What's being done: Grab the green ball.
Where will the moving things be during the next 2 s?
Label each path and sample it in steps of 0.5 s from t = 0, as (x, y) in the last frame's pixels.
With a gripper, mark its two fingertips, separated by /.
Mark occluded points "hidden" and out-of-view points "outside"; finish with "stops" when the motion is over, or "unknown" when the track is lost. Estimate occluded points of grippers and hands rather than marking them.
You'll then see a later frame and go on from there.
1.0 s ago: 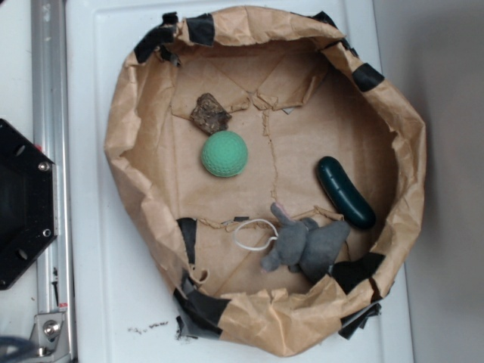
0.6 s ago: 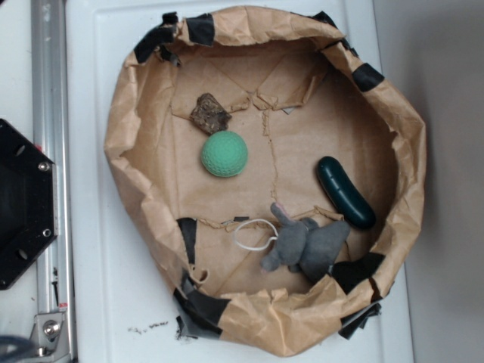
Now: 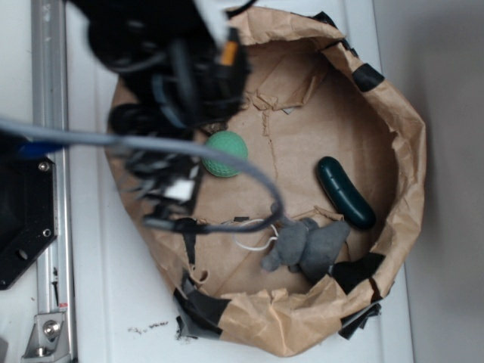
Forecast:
green ball: (224, 154) (224, 154) hidden hidden (215, 142)
robot's right gripper: (211, 99)/(185, 183) (255, 123)/(229, 188) (257, 141)/(217, 181) (266, 145)/(235, 180) (256, 120)/(241, 167)

